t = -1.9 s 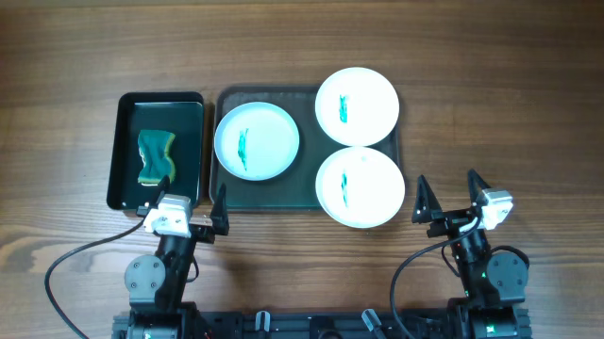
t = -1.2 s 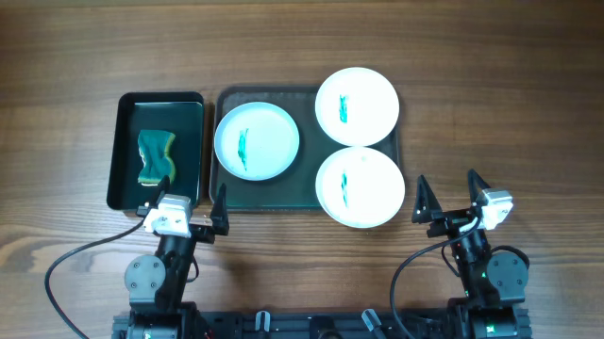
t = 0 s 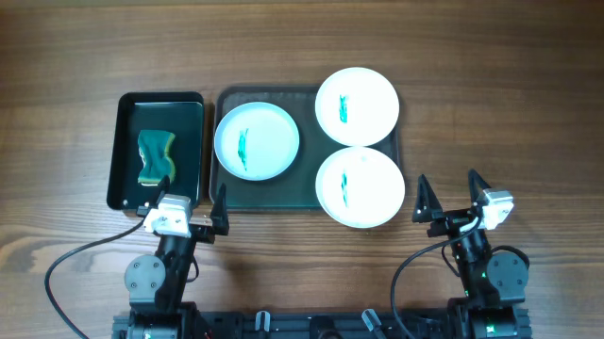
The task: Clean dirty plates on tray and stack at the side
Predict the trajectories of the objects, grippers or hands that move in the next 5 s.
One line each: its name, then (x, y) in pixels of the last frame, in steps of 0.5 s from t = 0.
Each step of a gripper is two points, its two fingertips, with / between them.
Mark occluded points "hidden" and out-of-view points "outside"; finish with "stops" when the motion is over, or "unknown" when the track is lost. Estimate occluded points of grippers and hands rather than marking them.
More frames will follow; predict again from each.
green and yellow sponge: (156, 156) (156, 156) (156, 156) (156, 156) (156, 157) (156, 160) (158, 161) (174, 162) (243, 143) (268, 149) (275, 136)
robot's left gripper: (169, 177)/(220, 185) (158, 175)/(212, 181) (169, 138)/(219, 134) (128, 149)/(174, 129) (133, 157)/(178, 136) (148, 169)/(174, 163) (145, 155)/(168, 149) (163, 150)/(163, 149) (245, 140)/(245, 140) (266, 146)/(266, 146) (275, 137)/(275, 137)
robot's right gripper: (423, 176)/(469, 171) (422, 164)/(469, 156) (400, 121)/(435, 121) (289, 130)/(302, 132) (295, 142)/(295, 142) stops

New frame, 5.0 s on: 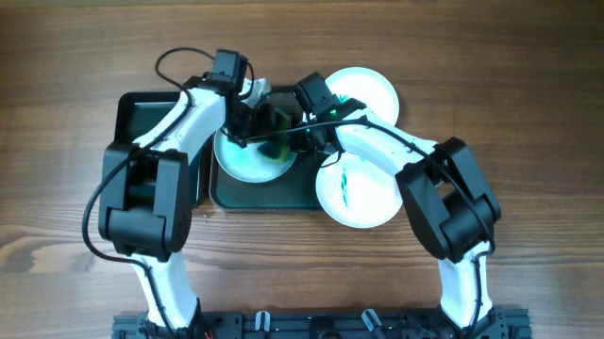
green and yellow sponge: (275, 136) (269, 156) (267, 141) (231, 148) (215, 113) (193, 110) (185, 108) (217, 105) stops
light blue plate: (256, 144) (256, 147) (255, 147) (257, 148) (267, 142) (284, 101) (272, 153) (460, 117) (454, 142) stops
white plate: (360, 186) (360, 186) (360, 186) (360, 186) (360, 186) (360, 186) (360, 186) (360, 186) (360, 186) (360, 187) (320, 162)
robot's left gripper: (275, 137)/(275, 137) (254, 154)/(254, 154) (275, 138)/(275, 138) (222, 159)/(222, 159) (189, 99)/(189, 99) (177, 99)/(177, 99) (179, 99)/(179, 99) (214, 95)/(214, 95) stops
robot's right gripper: (295, 145)/(295, 145) (294, 145)/(295, 146) (294, 145)/(294, 145) (294, 145)/(294, 145) (311, 134)/(311, 134) (317, 91)/(318, 90) (304, 121)/(304, 121) (500, 137)/(500, 138) (470, 173)/(478, 180) (398, 186)/(411, 189) (382, 182)/(382, 182)

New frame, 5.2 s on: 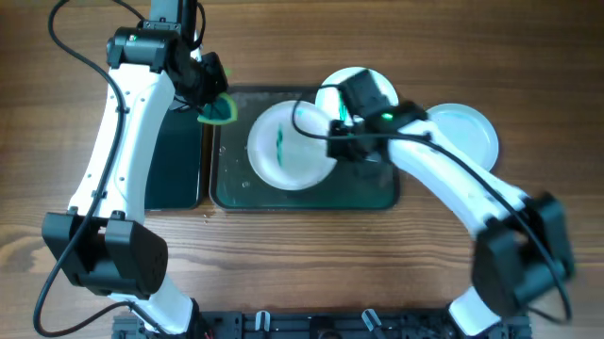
green and yellow sponge: (217, 103) (233, 139) (252, 157) (264, 154) (275, 159) (243, 164) (259, 157) (237, 145) (233, 131) (230, 123) (230, 122)
white plate: (293, 145) (269, 151) (267, 151) (265, 151) (265, 154) (263, 159) (263, 154) (276, 139) (299, 118) (345, 107) (423, 112)
robot's left gripper: (214, 93)/(214, 93) (242, 142)/(242, 142) (272, 151)/(272, 151) (239, 158)/(239, 158) (290, 141)/(290, 141) (245, 168)/(245, 168) (281, 142)/(281, 142) (244, 146)/(244, 146) (228, 118)/(228, 118) stops
robot's right gripper: (337, 148)/(337, 148) (307, 157)/(307, 157) (307, 157)/(307, 157) (303, 157)/(303, 158) (305, 156)/(306, 156) (302, 157)/(303, 157) (305, 153)/(305, 153) (307, 161)/(308, 161) (350, 123)/(351, 123) (341, 118)/(341, 118) (469, 121)/(469, 121)

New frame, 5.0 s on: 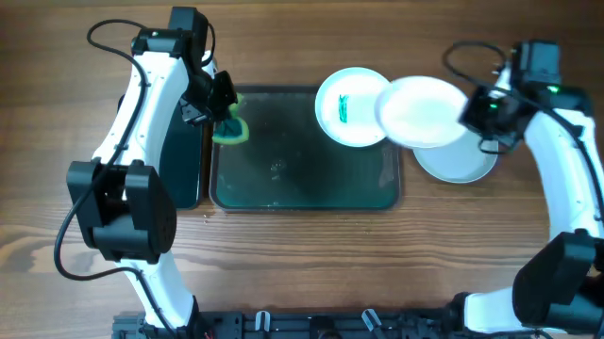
green and yellow sponge: (230, 122) (230, 121) (230, 121) (230, 121) (230, 121) (247, 129) (272, 142) (276, 151) (292, 142) (233, 134) (228, 130)
white plate: (423, 112) (455, 141) stops
white plate: (357, 106) (357, 106) (354, 121) (352, 130) (349, 140) (306, 142) (288, 142) (284, 144) (286, 145) (293, 147) (336, 123)
robot's left gripper: (228, 117)/(229, 117) (229, 116)/(229, 116) (229, 116)/(229, 116) (229, 116)/(229, 116) (229, 116)/(229, 116) (230, 115)/(230, 115) (274, 144)/(274, 144) (273, 150)/(273, 150) (292, 139)/(292, 139) (230, 127)/(231, 127) (223, 122)/(223, 122)
robot's right gripper: (469, 121)/(469, 121) (467, 129)/(495, 148) (378, 137)/(383, 140) (359, 138)/(371, 139) (368, 111)/(386, 104) (344, 148)/(345, 148) (328, 152)/(328, 152) (324, 153)/(324, 153) (326, 152)/(327, 152) (332, 151)/(333, 151) (370, 116)/(370, 116)

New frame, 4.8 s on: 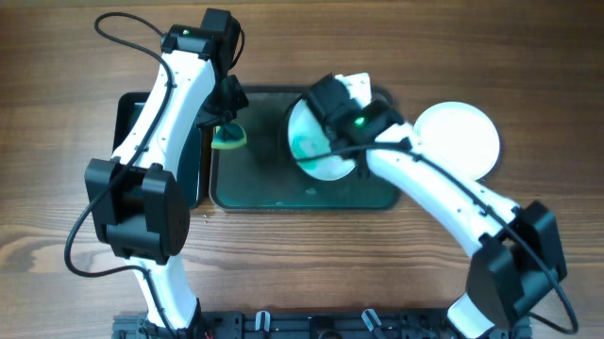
green and yellow sponge: (228, 130) (228, 130) (228, 130) (228, 132) (172, 143) (172, 158) (172, 168) stops
white plate: (324, 137) (355, 102) (348, 118) (442, 138) (456, 140) stops
robot's left gripper: (223, 122)/(223, 122) (223, 122)/(223, 122) (223, 121)/(223, 121) (223, 121)/(223, 121) (166, 139)/(166, 139) (137, 140)/(185, 137) (135, 106)/(190, 103) (136, 106)/(191, 103) (136, 106)/(191, 103) (136, 106)/(191, 103) (126, 107)/(191, 118)
robot's right gripper: (365, 126)/(365, 126) (376, 102)/(376, 102) (392, 111)/(393, 111) (498, 155)/(502, 158) (421, 125)/(459, 137) (421, 114)/(462, 124) (461, 120)/(500, 143) (472, 140)/(520, 149) (420, 179)/(468, 169) stops

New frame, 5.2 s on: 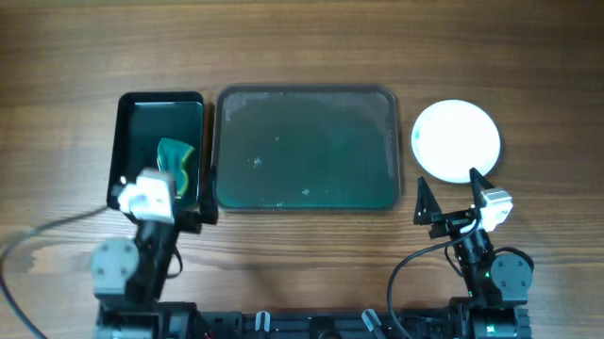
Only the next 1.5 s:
robot's left gripper: (150, 153)/(209, 163) (172, 179)/(222, 186) stops

